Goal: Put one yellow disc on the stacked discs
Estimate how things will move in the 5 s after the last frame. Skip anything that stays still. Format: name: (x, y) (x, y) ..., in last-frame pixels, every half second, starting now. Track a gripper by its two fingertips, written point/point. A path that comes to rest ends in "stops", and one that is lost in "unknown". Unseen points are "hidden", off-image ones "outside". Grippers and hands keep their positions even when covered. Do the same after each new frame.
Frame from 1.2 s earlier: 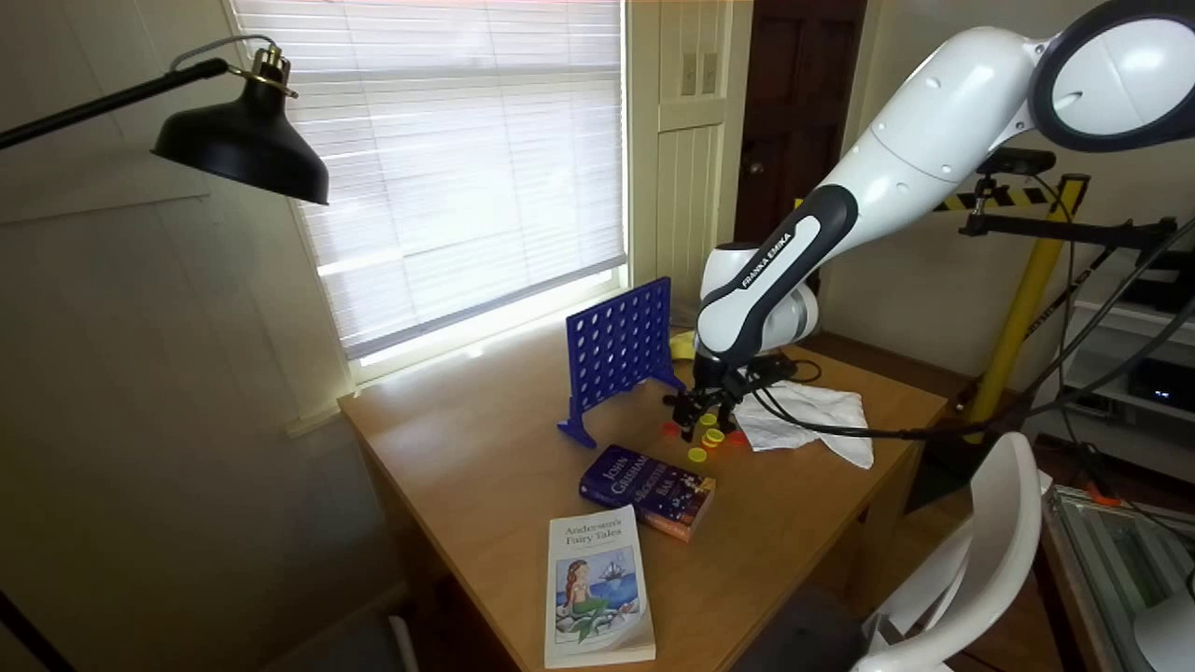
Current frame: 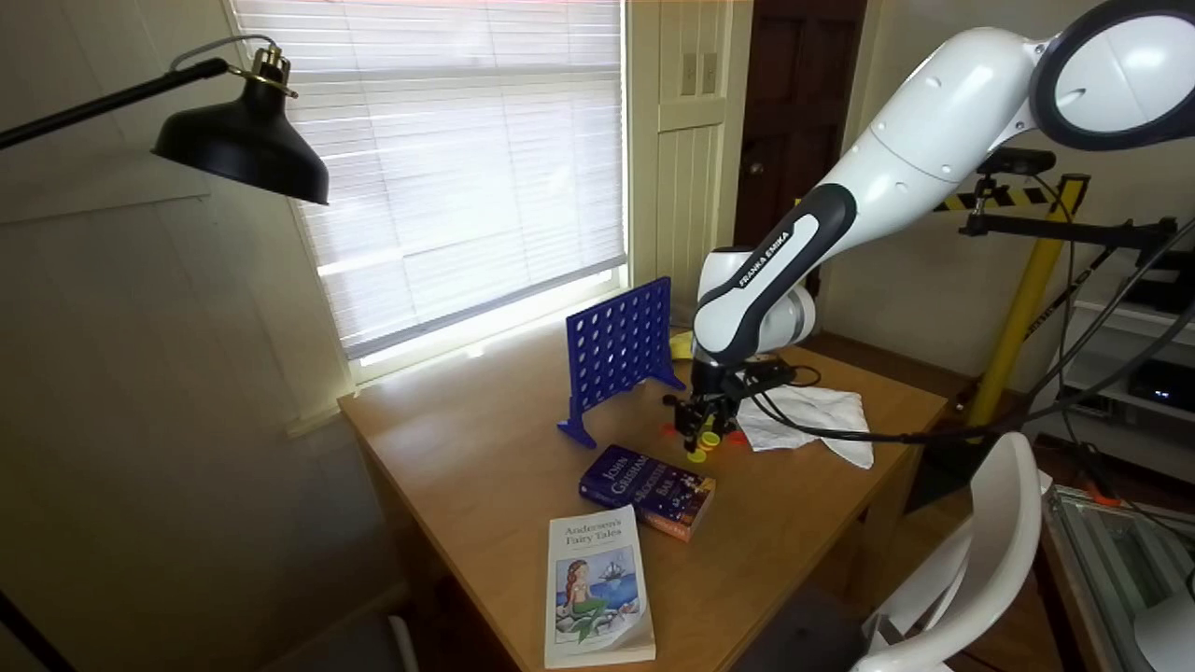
gripper: (717, 438)/(692, 449) (715, 439)/(691, 449) (713, 439)/(690, 448) (709, 438)/(687, 444) (710, 434)/(689, 441) (707, 427)/(691, 441) (700, 420)/(696, 440) (699, 425)/(699, 445) stops

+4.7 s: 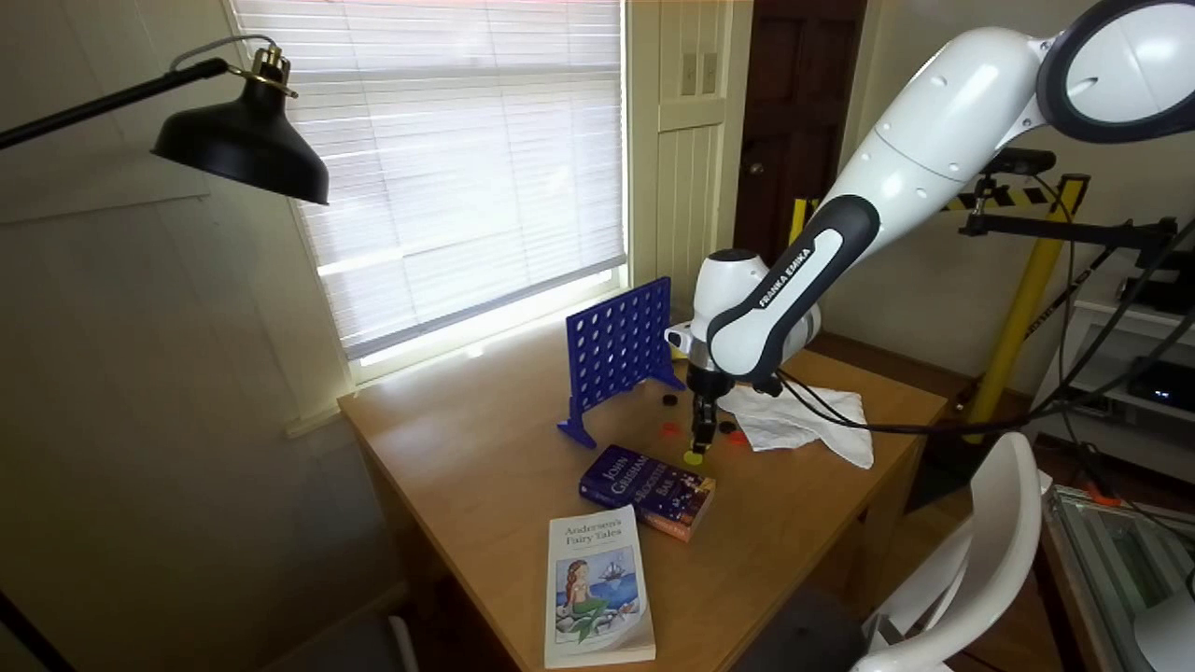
gripper: (698, 431)/(700, 451) (696, 430)/(698, 449) (698, 432)/(699, 450) (701, 435)/(701, 450) (702, 435)/(703, 451) (704, 439)/(705, 452) (705, 438)/(706, 455) (708, 421)/(709, 452) (733, 414)/(726, 440) (743, 400)/(725, 422) (745, 400)/(726, 421)

